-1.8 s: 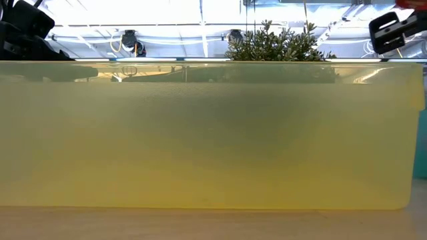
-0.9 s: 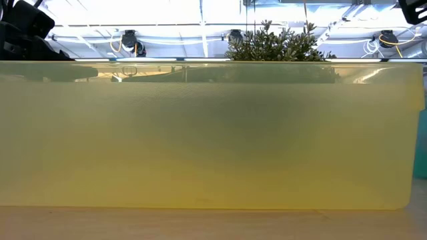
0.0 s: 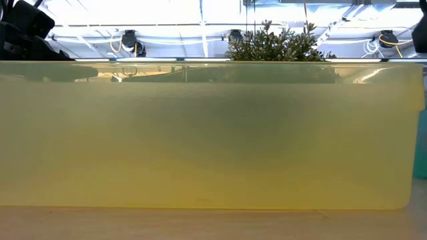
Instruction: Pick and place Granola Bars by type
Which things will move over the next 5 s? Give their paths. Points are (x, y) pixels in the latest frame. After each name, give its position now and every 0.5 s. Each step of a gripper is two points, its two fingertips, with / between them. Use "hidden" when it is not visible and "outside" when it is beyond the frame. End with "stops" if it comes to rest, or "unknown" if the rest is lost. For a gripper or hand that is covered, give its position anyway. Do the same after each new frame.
robot's left gripper: (97, 71)/(91, 68) (97, 71)/(91, 68) (97, 71)/(91, 68) (97, 71)/(91, 68) (97, 71)/(91, 68) (97, 71)/(91, 68) (97, 71)/(91, 68) (97, 71)/(91, 68) (97, 71)/(91, 68) (97, 71)/(91, 68) (99, 55)/(93, 51)
robot's right gripper: outside outside outside outside (388, 60)/(378, 65) (360, 64)/(354, 68) (333, 62)/(329, 65) (320, 69)/(318, 72) (326, 65)/(323, 68) stops

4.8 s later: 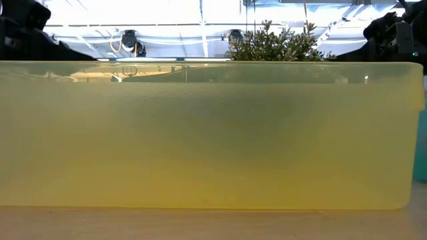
robot's left gripper: (99, 60)/(92, 57) (99, 56)/(93, 50) (106, 63)/(106, 56) (107, 113)/(112, 108) (108, 147)/(115, 144) (107, 152)/(112, 150) (143, 117)/(143, 117) (189, 63)/(189, 63) (214, 99)/(214, 98) (217, 122)/(218, 121) (219, 118)/(221, 116)

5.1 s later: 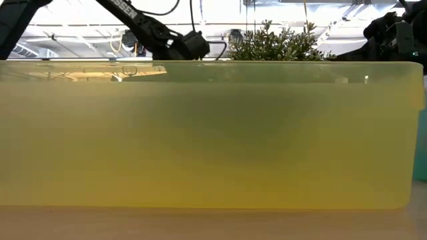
robot's left gripper: (218, 114)/(220, 112) (199, 67)/(201, 65) (153, 87)/(154, 81) (108, 132)/(111, 126) (105, 138)/(108, 131) (99, 158)/(104, 149) (100, 156)/(107, 145) (98, 154)/(106, 140) (100, 154)/(108, 141) (103, 150)/(105, 147) (75, 166)/(75, 165)

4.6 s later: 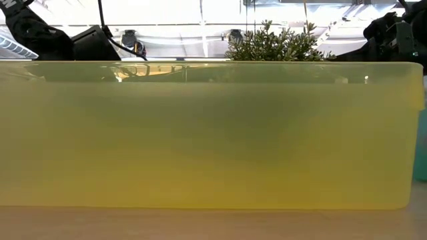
robot's left gripper: (104, 149)/(104, 148) (76, 165)/(77, 165) (59, 156)/(59, 156) (87, 132)/(87, 131) (80, 142)/(74, 141) (81, 153)/(75, 155) (87, 141)/(81, 146) (89, 141)/(84, 146) (88, 152)/(85, 157) (88, 153)/(88, 154) (135, 128)/(135, 128)

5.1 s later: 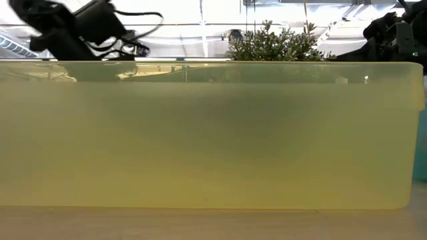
grey and purple granola bar: hidden (132, 65) (127, 54) (122, 43) (127, 50) (138, 51) (166, 46) (203, 53) hidden hidden hidden
robot's left gripper: (138, 121)/(138, 121) (136, 67)/(136, 67) (98, 10)/(97, 9) (106, 16)/(105, 15) (136, 56)/(136, 56) (139, 48)/(139, 48) (171, 40)/(171, 40) (207, 59)/(207, 59) (232, 81)/(232, 81) (237, 111)/(237, 111) (238, 111)/(238, 111)

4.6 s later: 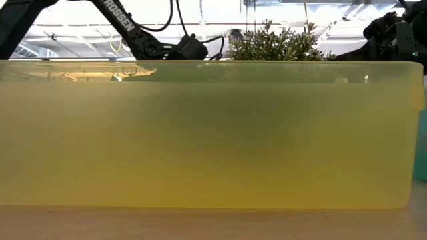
robot's left gripper: (237, 112)/(237, 112) (238, 111)/(238, 111) (239, 110)/(240, 108) (240, 96)/(243, 88) (185, 82)/(187, 72) (145, 100)/(149, 96) (140, 127)/(151, 120) (142, 133)/(154, 125) (142, 155)/(153, 149) (141, 158)/(152, 153) (134, 160)/(145, 156)

